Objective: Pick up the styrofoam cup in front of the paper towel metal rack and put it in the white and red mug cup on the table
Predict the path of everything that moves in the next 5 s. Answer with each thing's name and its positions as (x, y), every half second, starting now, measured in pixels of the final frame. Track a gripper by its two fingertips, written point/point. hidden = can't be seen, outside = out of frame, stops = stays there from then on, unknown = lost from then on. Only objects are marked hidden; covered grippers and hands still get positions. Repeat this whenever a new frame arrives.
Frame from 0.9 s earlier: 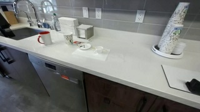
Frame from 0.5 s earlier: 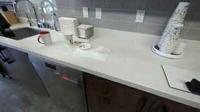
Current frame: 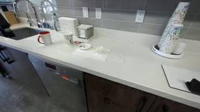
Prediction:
patterned white disposable cup: (68, 39) (68, 39) (68, 39) (68, 39) (68, 39) (68, 39) (68, 39) (69, 38) (69, 38) (69, 37) (67, 33)
gripper: (14, 37)/(10, 37) (25, 30)/(21, 29) (44, 27)/(39, 25) (52, 25)/(45, 23) (56, 24)/(49, 22) (57, 23)/(51, 21) (65, 23)/(58, 22) (69, 29)/(63, 28) (70, 33)/(65, 32) (68, 35)/(66, 35) (65, 30)/(65, 30)

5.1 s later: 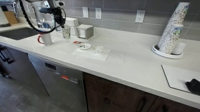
patterned white disposable cup: (66, 32) (53, 27) (40, 22) (40, 22) (41, 24) (42, 26) (43, 28) (43, 30) (43, 32) stops
gripper: (64, 29)/(63, 29) (48, 18)/(48, 18) (37, 16)/(36, 16) (37, 17)/(36, 17) (37, 19)/(37, 19) (39, 21)/(39, 21) (41, 24)/(40, 24) (39, 21)/(35, 20) (40, 13)/(32, 12) (50, 13)/(43, 12) (61, 18)/(54, 18)

